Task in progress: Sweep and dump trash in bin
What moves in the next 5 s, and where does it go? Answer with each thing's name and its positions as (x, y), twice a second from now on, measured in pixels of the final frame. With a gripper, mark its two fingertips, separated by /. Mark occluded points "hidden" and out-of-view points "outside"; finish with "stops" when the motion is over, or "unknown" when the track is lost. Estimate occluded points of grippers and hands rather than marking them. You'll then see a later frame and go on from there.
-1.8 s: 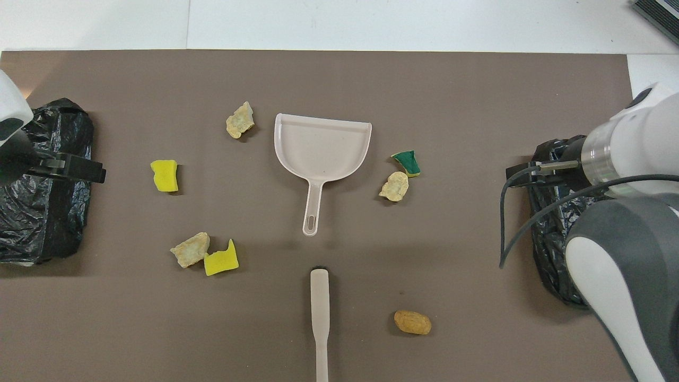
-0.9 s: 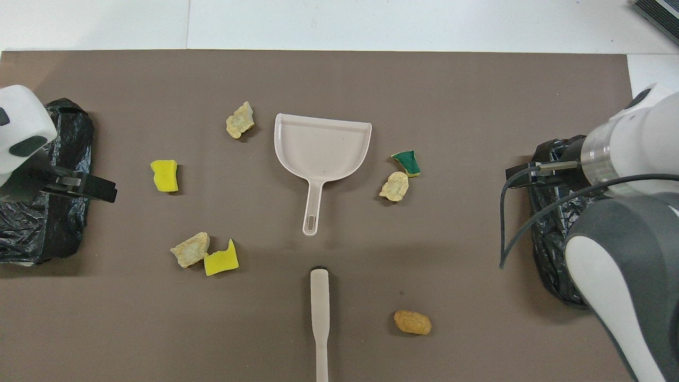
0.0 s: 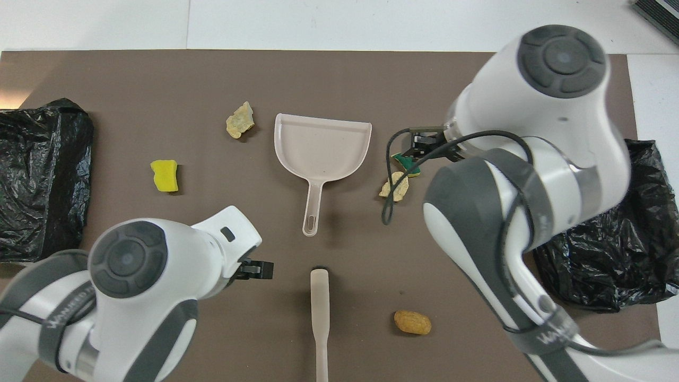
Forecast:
beige dustpan: (320, 157) (320, 157) (320, 157) (320, 157) (322, 150) (326, 136) (334, 133) (353, 135) (362, 135) (356, 140) (352, 147)
beige hand brush: (320, 331) (320, 331) (320, 331) (320, 331) (310, 330) (269, 306) (215, 249) (200, 186) (210, 155) (256, 167) (294, 185)
small croissant piece: (240, 121) (240, 121) (240, 121) (240, 121) (240, 121) (240, 121) (240, 121) (240, 121) (241, 121) (276, 125) (314, 132)
robot's left gripper: (260, 268)/(213, 265) (326, 325)/(284, 323) (342, 359)/(301, 357) (333, 360)/(315, 359) (324, 357)/(312, 357) (280, 339)/(268, 341) (223, 275)/(211, 278) (212, 200)/(200, 202) (209, 176)/(199, 176) (254, 184)/(244, 184) (319, 211)/(308, 210)
robot's right gripper: (467, 159)/(417, 156) (391, 159)/(349, 151) (341, 176)/(301, 169) (325, 189)/(288, 185) (317, 188)/(303, 186) (341, 165)/(328, 167) (364, 154)/(354, 163) (393, 142)/(388, 154) (407, 129)/(406, 142) (397, 126)/(398, 139) (392, 134)/(395, 146)

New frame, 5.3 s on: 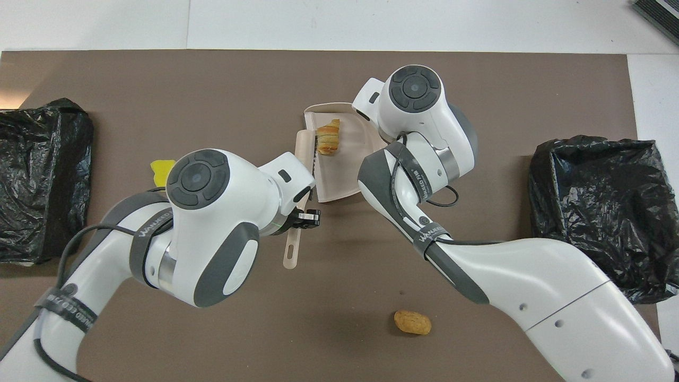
beige dustpan: (350, 150) (352, 168) (325, 209) (320, 214) stops
beige hand brush: (299, 196) (217, 200) (144, 211) (178, 221) (205, 230) (199, 263) (202, 280) (219, 275) (242, 261) (285, 238) (297, 234)
small croissant piece: (328, 138) (329, 156) (303, 196) (297, 199) (296, 199) (294, 198) (292, 198) (291, 196) (293, 197) (319, 204) (326, 205)
yellow sponge piece: (164, 175) hidden (164, 175) (208, 184) (250, 196) (258, 201) (257, 202) (257, 201) (261, 198) (308, 192) (314, 194)
pale pastry piece: hidden (191, 249) (191, 249) (191, 249) hidden hidden hidden (210, 225) (232, 212) (284, 192) (299, 191)
yellow sponge piece: hidden (222, 260) (222, 260) (222, 260) (222, 260) (222, 260) (227, 256) (236, 249) (255, 233) (300, 214) (312, 214)
robot's left gripper: (304, 221)/(293, 221) (231, 219)/(220, 224) (161, 232)/(151, 238) (174, 240)/(163, 241) (214, 257)/(204, 253) (209, 277)/(197, 281) (205, 307)/(196, 316) (246, 286)/(238, 294) (291, 254)/(282, 261) (320, 256)/(311, 260) (305, 256)/(295, 259)
robot's right gripper: (391, 134)/(393, 147) (395, 149)/(398, 162) (365, 193)/(366, 206) (360, 200)/(360, 213) (357, 200)/(358, 213) (358, 199)/(358, 213) (353, 195)/(355, 208) stops

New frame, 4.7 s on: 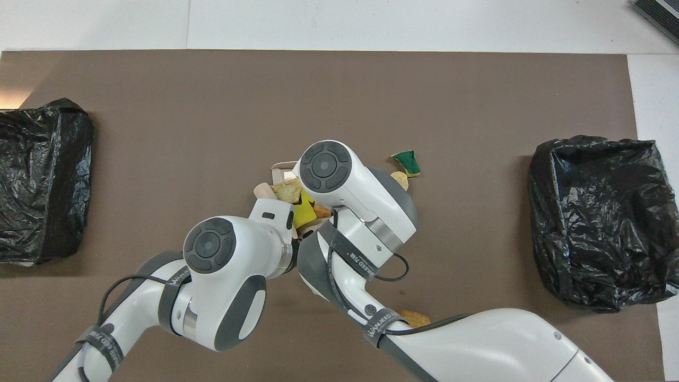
beige dustpan: (314, 211) (317, 210) (319, 206) (332, 195) (369, 182) (478, 191) (599, 209) (649, 223) (659, 227) (667, 229) (652, 216)
beige hand brush: (289, 238) (297, 232) (262, 228) (240, 229) (245, 239) (279, 271) (312, 303) stops
small croissant piece: (320, 205) (328, 204) (332, 201) (347, 191) (385, 180) (493, 190) (615, 209) (659, 221) (628, 218) (612, 219) hidden
yellow sponge piece: (310, 193) (316, 194) (318, 187) (332, 173) (372, 157) (479, 166) (600, 185) (644, 196) (613, 193) (598, 192) (603, 192)
pale pastry piece: (287, 192) (303, 191) (296, 186) (304, 174) (339, 159) (444, 167) (563, 185) (606, 199) (586, 201) (575, 202) (576, 202)
yellow sponge piece: (302, 214) (314, 214) (305, 211) (312, 202) (349, 190) (458, 201) (580, 221) (625, 234) (604, 239) (595, 246) (601, 250)
robot's left gripper: (319, 255)/(309, 259) (290, 256)/(279, 259) (262, 249)/(251, 252) (250, 254)/(238, 256) (274, 273)/(262, 275) (319, 318)/(308, 319) (321, 324)/(308, 326) (314, 280)/(274, 292) (250, 215)/(209, 226) (191, 172)/(148, 179) (130, 183)/(78, 184)
robot's right gripper: (357, 194)/(359, 207) (357, 193)/(359, 207) (360, 192)/(361, 206) (386, 178)/(387, 192) (458, 166)/(459, 182) (548, 176)/(549, 193) (675, 203)/(678, 220) outside outside outside outside

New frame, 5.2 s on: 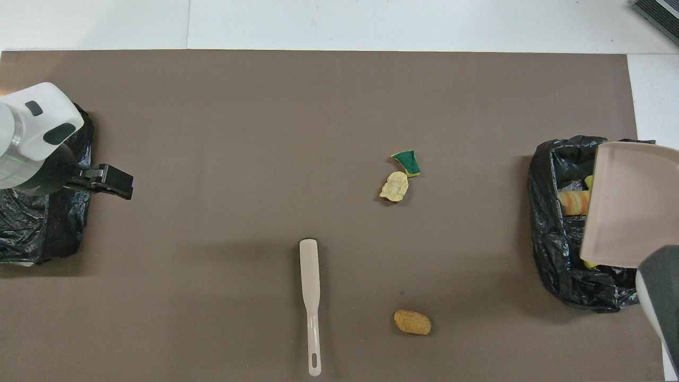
beige dustpan: (639, 207) (577, 176) (499, 127) (420, 104) (364, 107) (325, 123) (309, 137) (305, 140) (302, 148) stops
robot's left gripper: (126, 192)/(73, 191) (124, 192)/(70, 191) (124, 192)/(70, 191) (113, 190)/(59, 190) (98, 185)/(41, 184) (97, 183)/(41, 182) (97, 183)/(41, 182) (98, 182)/(42, 182) (111, 171)/(54, 170) (167, 149)/(115, 145) (249, 143)/(206, 139)
robot's right gripper: outside (642, 197)/(629, 212) (536, 160)/(520, 170) (445, 133)/(430, 139) (374, 146)/(360, 147) (327, 165)/(314, 165) (317, 170)/(304, 170) (310, 180)/(297, 180) (320, 174)/(296, 174) (340, 157)/(297, 154) (372, 195)/(321, 196)

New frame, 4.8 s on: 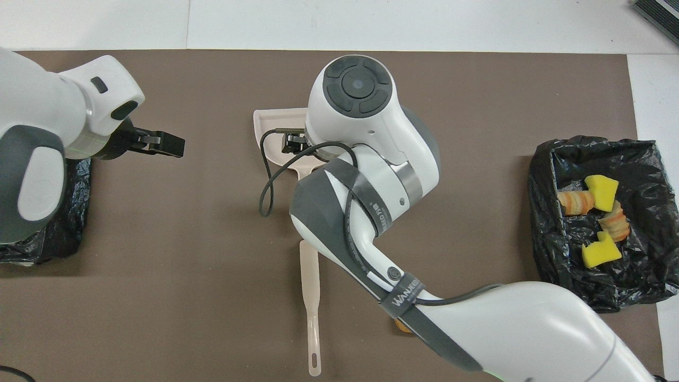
beige dustpan: (302, 150) (302, 150) (302, 150) (302, 150) (310, 149) (313, 146) (289, 130) (257, 117) (247, 139) (248, 169) (270, 216)
beige hand brush: (311, 303) (311, 303) (311, 303) (311, 303) (311, 303) (312, 303) (328, 300) (367, 300) (388, 318) (405, 335) (413, 348)
robot's left gripper: (219, 147)/(173, 141) (286, 150)/(245, 148) (323, 185)/(285, 183) (319, 194)/(288, 192) (321, 200)/(297, 199) (313, 194)/(299, 193) (274, 173)/(259, 171) (221, 168)/(207, 162) (183, 184)/(174, 172) (185, 211)/(179, 198) (205, 244)/(203, 229)
robot's right gripper: (367, 155)/(319, 152) (357, 266)/(306, 270) (354, 293)/(310, 297) (335, 330)/(297, 335) (333, 330)/(304, 333) (325, 333)/(311, 335) (329, 323)/(318, 323) (365, 331)/(353, 326) (393, 362)/(382, 355) outside/(391, 376) outside/(402, 381)

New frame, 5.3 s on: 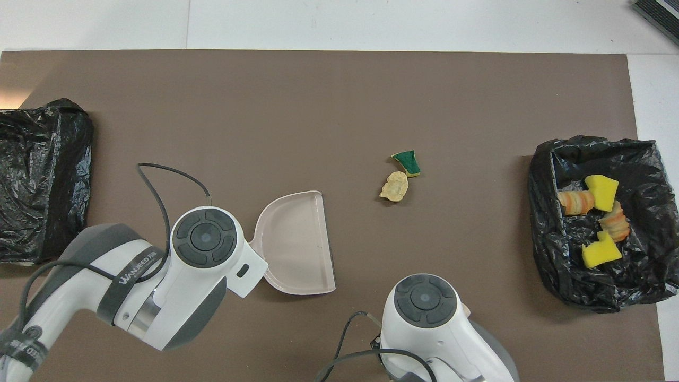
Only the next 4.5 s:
beige dustpan: (289, 245) (295, 256) (295, 257) (291, 252) (289, 248) (289, 248) (289, 248) (289, 248) (290, 241) (295, 229)
beige hand brush: (416, 351) (406, 357) (394, 342) (383, 273) (385, 234) (395, 253) (415, 310) (413, 325) (393, 291) (387, 243)
orange-brown nugget: hidden hidden hidden hidden hidden hidden hidden (413, 288) (396, 256) (374, 222)
robot's left gripper: (218, 260)/(217, 245) (223, 272)/(223, 256) (223, 271)/(223, 256) (222, 267)/(221, 252) (219, 265)/(218, 250) (219, 265)/(218, 250) (219, 264)/(218, 249) (218, 264)/(217, 249) (221, 258)/(219, 243) (228, 250)/(226, 236)
robot's right gripper: outside/(398, 377) outside/(381, 379) (372, 354)/(365, 344) (372, 291)/(364, 283) (388, 263)/(378, 255) (394, 302)/(384, 294) (399, 350)/(390, 339) (388, 342)/(381, 331) (366, 312)/(360, 303) (366, 262)/(359, 253)

